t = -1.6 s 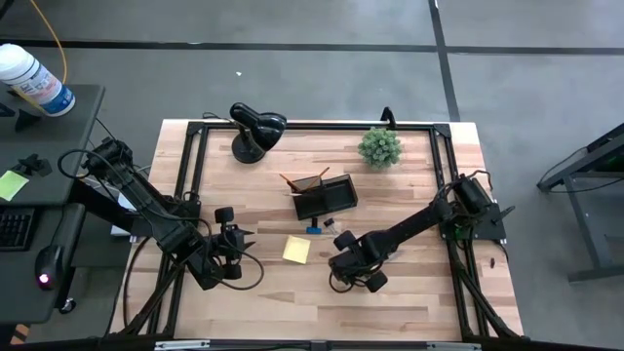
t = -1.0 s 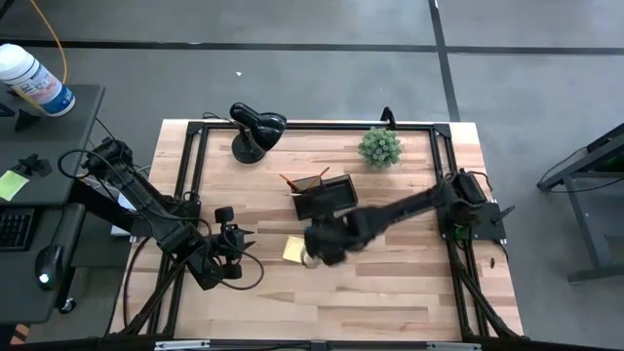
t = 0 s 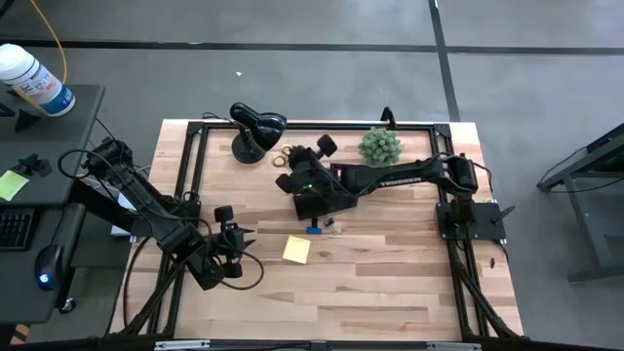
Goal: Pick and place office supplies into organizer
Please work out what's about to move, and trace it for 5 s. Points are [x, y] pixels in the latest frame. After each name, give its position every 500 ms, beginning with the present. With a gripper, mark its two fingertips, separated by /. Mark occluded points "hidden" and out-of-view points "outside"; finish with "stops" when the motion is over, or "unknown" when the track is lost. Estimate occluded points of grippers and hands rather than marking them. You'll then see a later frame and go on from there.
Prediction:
yellow-handled scissors: [291, 163] [292, 171] [293, 179] stops
robot's left gripper: [254, 233]/[255, 240] [254, 232]/[255, 239] [254, 231]/[255, 238] [254, 230]/[255, 237] [254, 229]/[255, 237] [250, 239]/[250, 246] [270, 247]/[272, 252] [282, 244]/[285, 248] [285, 250]/[289, 253] [285, 250]/[288, 251] [302, 246]/[302, 246]
robot's right gripper: [292, 147]/[293, 147] [299, 158]/[300, 157] [290, 175]/[294, 170] [300, 171]/[304, 166] [299, 231]/[301, 225] [297, 242]/[298, 236] [339, 240]/[339, 233] [368, 222]/[369, 216] [369, 219]/[370, 212] [365, 220]/[366, 213] [371, 216]/[373, 210]

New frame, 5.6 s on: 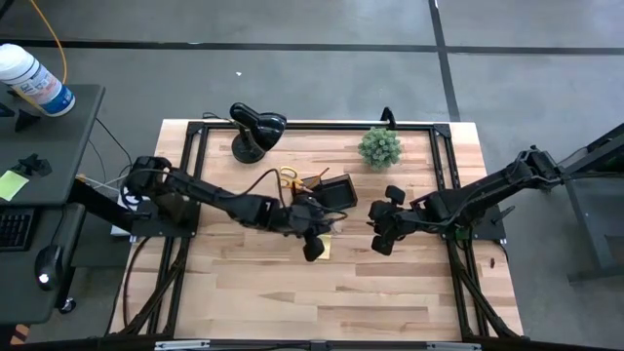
yellow sticky note pad: [319, 247] [319, 247] [319, 247] [319, 247] [318, 247] [316, 249] [321, 238] hidden hidden [340, 197] [339, 195]
robot's left gripper: [330, 229]/[330, 229] [327, 240]/[327, 241] [323, 233]/[322, 246] [327, 236]/[324, 247] [323, 235]/[320, 245] [321, 239]/[321, 240] [326, 240]/[326, 240] [348, 220]/[348, 220] [343, 181]/[343, 181] [340, 189]/[340, 189] [341, 187]/[341, 187]
robot's right gripper: [366, 223]/[368, 217] [366, 223]/[368, 216] [366, 225]/[368, 219] [366, 227]/[368, 220] [366, 227]/[368, 221] [366, 226]/[368, 219] [372, 221]/[374, 215] [382, 209]/[384, 203] stops

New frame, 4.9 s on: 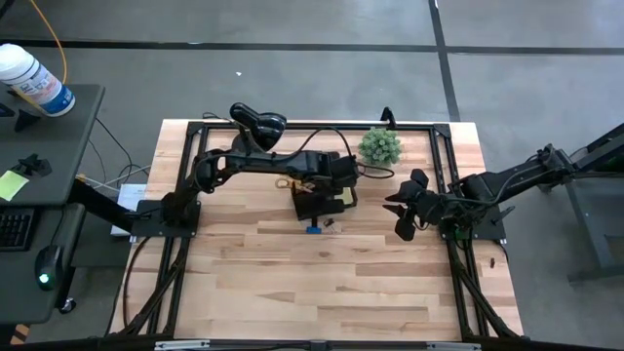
robot's left gripper: [340, 187]/[340, 187] [342, 186]/[342, 189] [348, 183]/[348, 190] [337, 222]/[336, 228] [302, 237]/[302, 242] [279, 246]/[279, 251] [261, 242]/[262, 247] [252, 240]/[252, 246] stops
robot's right gripper: [383, 206]/[385, 200] [383, 206]/[385, 200] [383, 205]/[385, 199] [378, 209]/[380, 203] [350, 225]/[352, 219] [337, 227]/[341, 222] [329, 229]/[333, 225] stops

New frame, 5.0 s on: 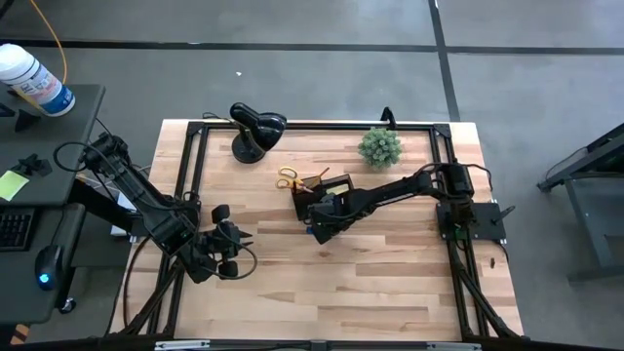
robot's right gripper: [332, 227]/[337, 224] [332, 231]/[337, 228] [326, 234]/[330, 230] [333, 231]/[337, 228] [331, 233]/[335, 230] [332, 234]/[333, 233] [333, 233]/[333, 233] [315, 212]/[315, 212] [310, 206]/[310, 206] [310, 205]/[310, 204] [309, 213]/[309, 209]

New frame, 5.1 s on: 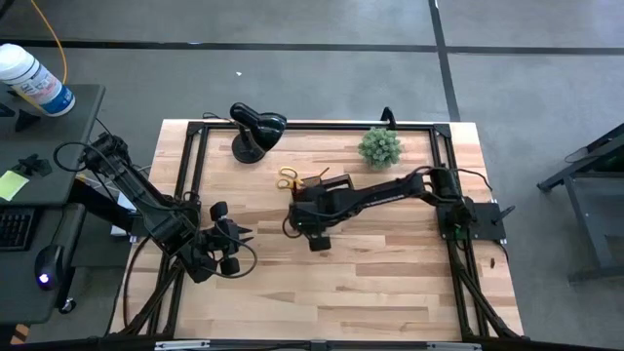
robot's right gripper: [308, 220]/[307, 217] [316, 235]/[316, 231] [315, 235]/[316, 229] [318, 234]/[319, 228] [318, 233]/[319, 227] [330, 233]/[328, 227] [318, 221]/[316, 214] [320, 224]/[317, 217] [321, 222]/[318, 216] [320, 222]/[318, 218] [319, 217]/[319, 216]

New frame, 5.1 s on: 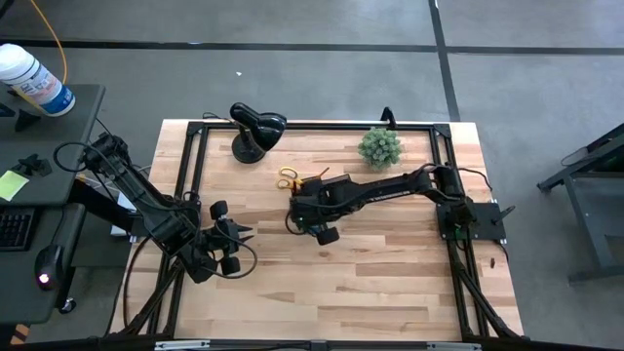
robot's right gripper: [314, 214]/[314, 213] [309, 205]/[308, 204] [310, 206]/[310, 200] [309, 234]/[308, 227] [312, 234]/[311, 223] [314, 234]/[312, 223] [315, 235]/[313, 225] [314, 235]/[313, 228] [314, 235]/[314, 231] [314, 240]/[313, 235] [312, 213]/[310, 208]

